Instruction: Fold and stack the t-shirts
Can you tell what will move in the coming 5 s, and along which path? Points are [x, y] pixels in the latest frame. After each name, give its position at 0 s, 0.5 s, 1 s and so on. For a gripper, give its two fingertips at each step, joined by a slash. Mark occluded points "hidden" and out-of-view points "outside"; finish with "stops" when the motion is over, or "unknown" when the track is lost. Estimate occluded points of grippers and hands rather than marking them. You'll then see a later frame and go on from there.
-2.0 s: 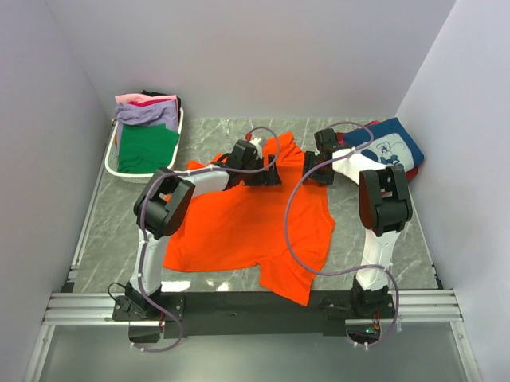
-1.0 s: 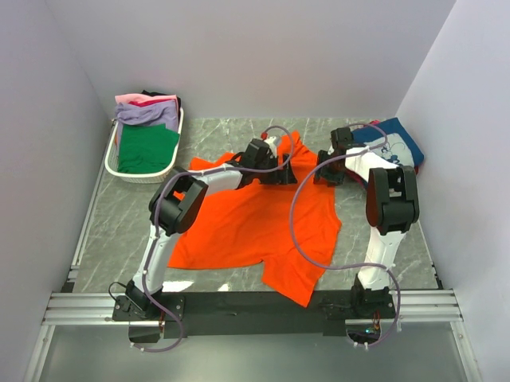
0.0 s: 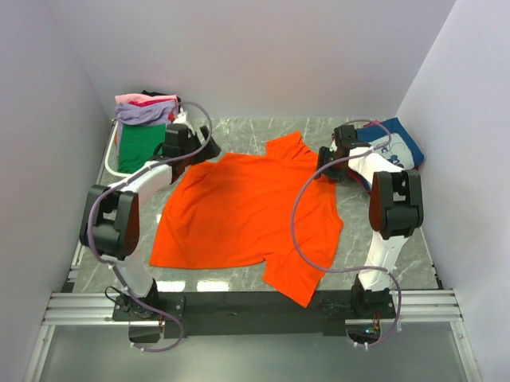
robot's left gripper: [201, 156]/[221, 149] [200, 172]/[219, 166] [193, 171]/[213, 164] [188, 169]/[208, 160] [209, 168]/[228, 162] [204, 165]/[223, 157] [201, 161]/[220, 153] [197, 160]/[215, 151] [205, 157]/[224, 150] [209, 165]/[228, 158] [208, 166]/[227, 159]
robot's right gripper: [315, 178]/[328, 181] [307, 175]/[320, 177] [305, 177]/[319, 179] [307, 177]/[321, 179] [302, 161]/[316, 162] [294, 163]/[307, 165] [291, 155]/[303, 157] [292, 152]/[304, 154] [303, 130]/[317, 132] [309, 149]/[323, 149] [311, 153]/[322, 154]

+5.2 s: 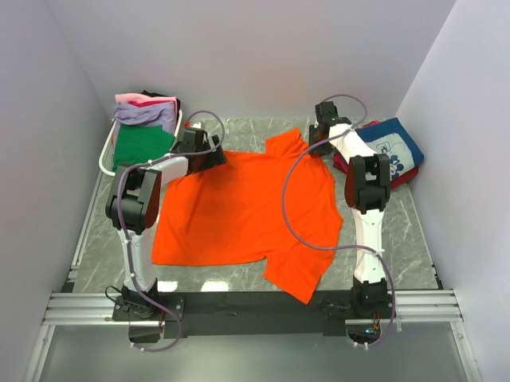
orange t-shirt: [251, 211] [251, 211] [257, 207] [261, 205] stops
robot's left gripper: [207, 167]/[226, 160] [204, 168]/[224, 161] [206, 156]/[225, 149] [208, 147]/[228, 140] [196, 143]/[220, 138] [165, 201]/[189, 190] [162, 230]/[182, 212] [153, 251]/[167, 228] [158, 261]/[171, 237] [163, 263]/[172, 246] [166, 258]/[170, 250]
robot's right gripper: [312, 155]/[319, 155] [316, 153]/[316, 153] [324, 144]/[324, 144] [329, 144]/[330, 144] [317, 130]/[334, 132] [301, 153]/[319, 154] [310, 168]/[329, 170] stops

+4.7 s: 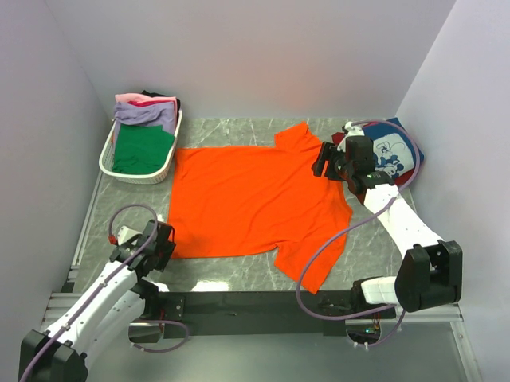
robot's left gripper: [165, 259]/[171, 248] [167, 257]/[169, 253] [168, 253]/[168, 253] [167, 235]/[167, 235] [179, 225]/[179, 225] [187, 224]/[187, 224] stops
robot's right gripper: [313, 166]/[331, 169] [314, 167]/[331, 170] [313, 166]/[331, 169] [305, 174]/[323, 176] [285, 219]/[301, 219] [293, 265]/[310, 266] [299, 285]/[316, 286] [299, 290]/[315, 292] [300, 292]/[316, 293] [305, 292]/[321, 294] [311, 294]/[317, 295]

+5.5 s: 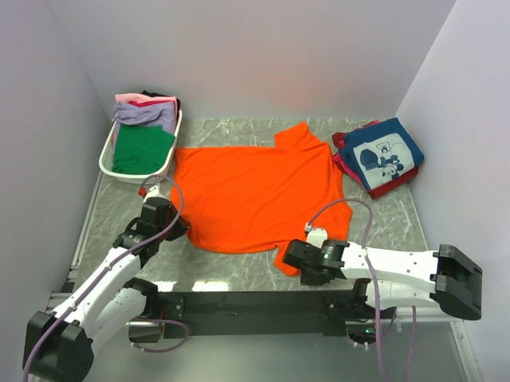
orange t-shirt: [265, 201] [265, 201] [265, 200] [265, 199] [264, 199] [264, 197] [263, 193] [262, 188] [261, 185] stops
robot's left gripper: [189, 224]/[189, 224] [188, 226]/[188, 226] [191, 228]/[191, 228] [190, 235]/[190, 235] [186, 232]/[186, 232] [182, 225]/[182, 225] [177, 216]/[177, 216] [171, 213]/[171, 213] [169, 206]/[169, 206] [173, 199]/[173, 199] [175, 192]/[175, 192]
robot's right gripper: [308, 281]/[308, 281] [305, 269]/[305, 269] [312, 256]/[312, 256] [322, 251]/[322, 251] [327, 245]/[327, 245] [322, 226]/[322, 226] [320, 209]/[320, 209] [325, 192]/[325, 192] [329, 180]/[329, 180] [331, 175]/[331, 175] [330, 173]/[330, 173]

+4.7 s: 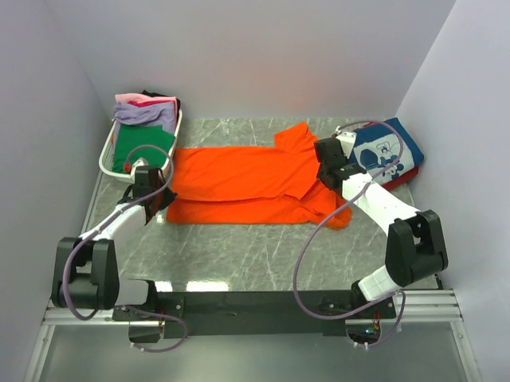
robot's left gripper: [174, 195]/[174, 195] [175, 192]/[176, 191] [170, 192]/[183, 182] [210, 198]/[226, 192] [211, 206]/[228, 200] [206, 203]/[223, 196] [203, 203]/[219, 196] [197, 205]/[213, 197] [198, 207]/[215, 199] [227, 196]/[247, 192] [244, 212]/[264, 211]
robot's right gripper: [330, 173]/[330, 173] [330, 172]/[330, 172] [322, 164]/[339, 168] [322, 183]/[341, 187] [321, 202]/[339, 206] [322, 213]/[339, 218] [325, 216]/[335, 219] [332, 217]/[332, 217] [331, 216]/[344, 218] [312, 194]/[325, 196] [285, 196]/[296, 196]

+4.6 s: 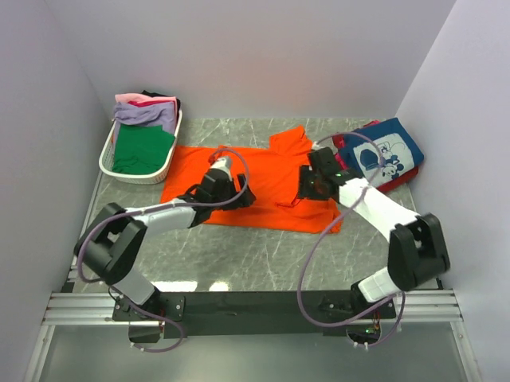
robot's left gripper: [235, 201]/[255, 198] [244, 214]/[264, 212] [244, 215]/[264, 213] [244, 215]/[264, 213] [244, 215]/[264, 213] [243, 216]/[263, 214] [244, 209]/[266, 208] [274, 193]/[294, 193] [285, 197]/[304, 197] stops
robot's right gripper: [299, 195]/[312, 196] [283, 197]/[294, 197] [283, 200]/[293, 200] [287, 204]/[289, 204] [284, 186]/[284, 186] [283, 181]/[298, 181] [306, 207]/[323, 209] [313, 224]/[330, 227] [318, 225]/[328, 227] [327, 229]/[327, 229] [320, 236]/[330, 238]

